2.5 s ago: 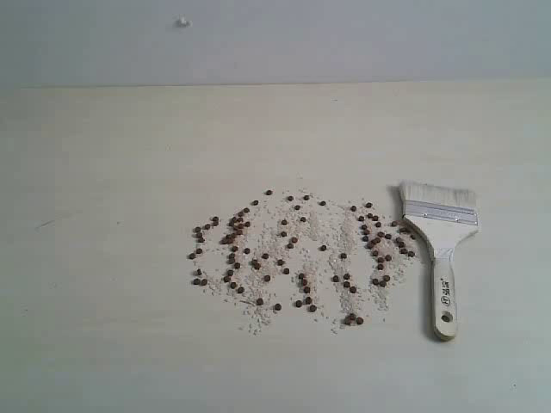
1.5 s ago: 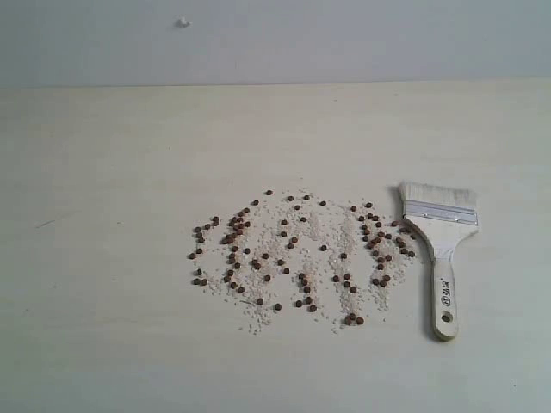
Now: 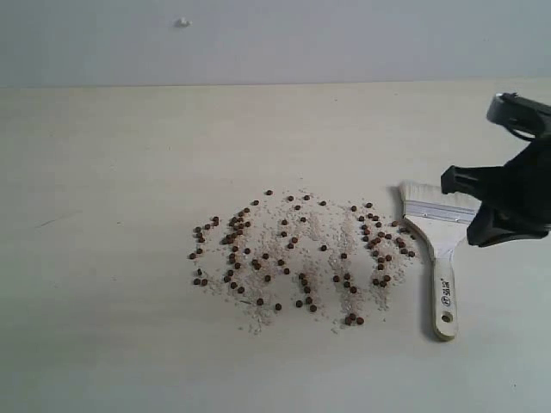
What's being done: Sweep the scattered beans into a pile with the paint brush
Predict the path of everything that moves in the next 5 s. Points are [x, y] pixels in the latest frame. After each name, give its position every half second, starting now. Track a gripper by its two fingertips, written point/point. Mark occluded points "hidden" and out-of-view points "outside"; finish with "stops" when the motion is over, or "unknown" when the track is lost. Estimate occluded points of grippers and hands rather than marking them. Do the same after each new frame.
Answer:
white wooden paint brush: [441, 247] [441, 247] [441, 247] [441, 247] [441, 247] [444, 248] [447, 249] [447, 247] [462, 232] [480, 213] [483, 220]
robot's right gripper: [475, 237]/[481, 238] [446, 217]/[458, 219] [429, 233]/[468, 238] [420, 248]/[463, 255] [420, 256]/[463, 264] [424, 253]/[467, 260] [433, 258]/[476, 264] [438, 256]/[464, 257] [455, 261]/[481, 258] [476, 221]/[504, 217] [497, 232]/[526, 226]

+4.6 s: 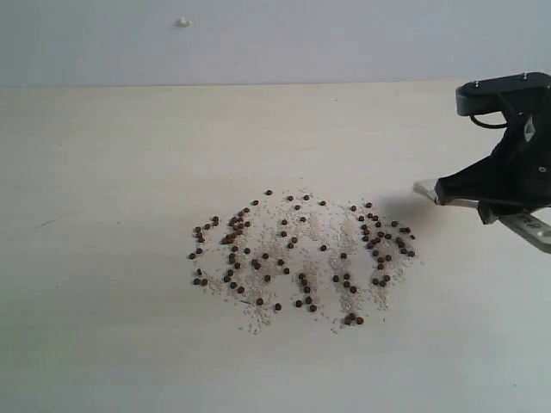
white wooden paint brush: [484, 209] [483, 223] [463, 199] [437, 167] [396, 167] [367, 170] [354, 178] [342, 186] stops
robot's left gripper: outside outside outside outside outside [79, 77]/[79, 77] [241, 195]/[243, 241] [268, 166]/[271, 215] [289, 162]/[292, 210] [298, 170]/[302, 216] [300, 187]/[301, 202]
robot's right gripper: [482, 214]/[511, 209] [493, 235]/[521, 228] [489, 219]/[517, 212] [427, 174]/[454, 172] [379, 188]/[404, 183] [365, 180]/[389, 175] [337, 193]/[360, 191] [333, 193]/[356, 191] stops

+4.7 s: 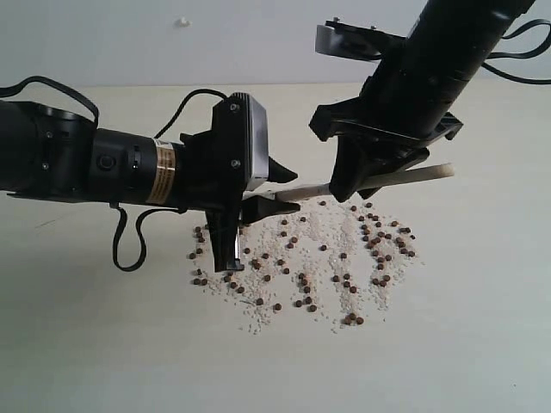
white wooden paint brush: [340, 187] [336, 183] [336, 183] [332, 181] [314, 158] [324, 145] [289, 152] [270, 155] [268, 159] [267, 163] [267, 165]
robot's left gripper: [299, 176]/[302, 211] [300, 188]/[301, 203] [300, 188]/[301, 202] [300, 188]/[302, 202] [283, 182]/[287, 194] [302, 181]/[303, 193] [259, 180]/[259, 190] [251, 188]/[250, 199] [245, 189]/[245, 199] [243, 196]/[243, 207] [243, 196]/[243, 206]
robot's right gripper: [333, 192]/[356, 190] [332, 189]/[355, 187] [328, 183]/[368, 177] [339, 90]/[383, 84] outside outside [480, 127]/[480, 127] [431, 170]/[431, 170] [385, 113]/[385, 112] stops

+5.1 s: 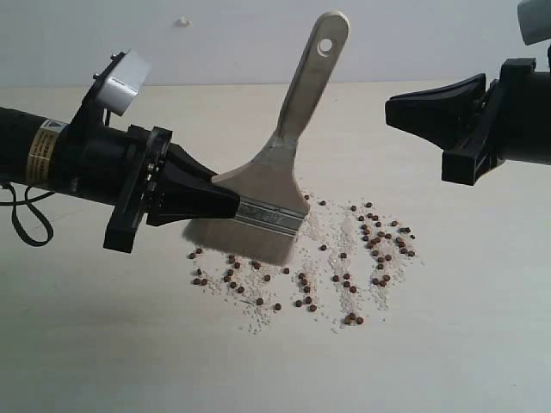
white wooden paint brush: [267, 165] [266, 169] [264, 176] [263, 181] [262, 185] [257, 180] [247, 161] [236, 142] [231, 139] [227, 140] [215, 140]
robot's left gripper: [243, 196]/[243, 206] [243, 199]/[242, 209] [241, 207]/[240, 218] [241, 207]/[240, 218] [240, 210]/[239, 220] [239, 215]/[237, 225] [245, 189]/[245, 199] [220, 166]/[221, 176] [214, 171]/[215, 182] [212, 170]/[212, 180] [200, 171]/[200, 181]
robot's right gripper: [385, 113]/[385, 113] [385, 113]/[385, 113] [385, 113]/[385, 113] [377, 113]/[377, 113] [372, 113]/[373, 113] [375, 138]/[375, 138] [380, 145]/[383, 145] [345, 112]/[362, 90] [370, 151]/[398, 142] [457, 78]/[497, 71] [386, 13]/[407, 10]

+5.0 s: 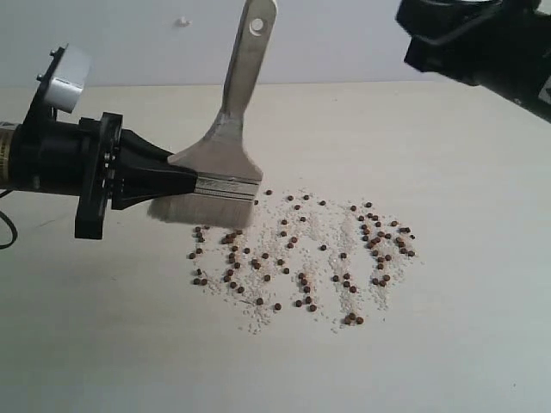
white wooden paint brush: [215, 140] [215, 144] [215, 145] [215, 145] [213, 144] [215, 146] [215, 146] [215, 146] [215, 148] [224, 150] [268, 140]
robot's left gripper: [200, 171]/[200, 181] [199, 174]/[200, 184] [199, 176]/[199, 186] [199, 176]/[199, 186] [199, 176]/[199, 186] [199, 179]/[199, 189] [199, 179]/[199, 189] [199, 179]/[199, 189] [199, 179]/[199, 190] [199, 163]/[201, 196] [171, 139]/[176, 163]
robot's right gripper: [398, 6]/[420, 5] [319, 100]/[319, 99] [308, 74]/[327, 49] [296, 74]/[320, 50] [265, 80]/[285, 54] [220, 65]/[237, 39] [196, 60]/[215, 39] [194, 64]/[215, 47] [198, 79]/[202, 71] [201, 80]/[204, 75] [249, 52]/[254, 50]

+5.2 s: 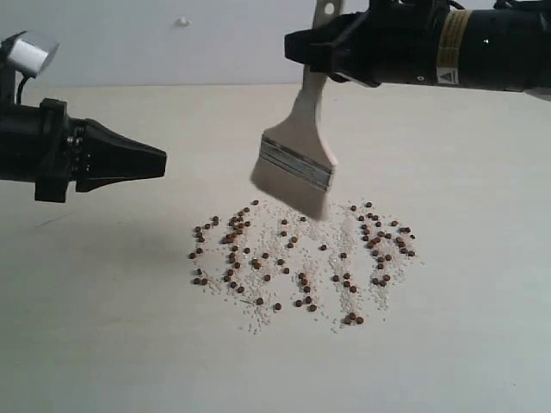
white wooden paint brush: [300, 131] [354, 139] [407, 147] [421, 146] [410, 139] [294, 141] hidden hidden hidden hidden [158, 224]
robot's left gripper: [169, 163]/[169, 164] [139, 167]/[139, 168] [12, 199]/[12, 200] outside outside stops
robot's right gripper: [285, 43]/[291, 42] [363, 49]/[371, 48] [458, 49]/[467, 50] [465, 21]/[471, 23] [440, 35]/[446, 37] [303, 48]/[312, 49] [199, 113]/[207, 116] [249, 138]/[258, 139] [278, 117]/[287, 117] [260, 75]/[270, 77] [175, 144]/[185, 146]

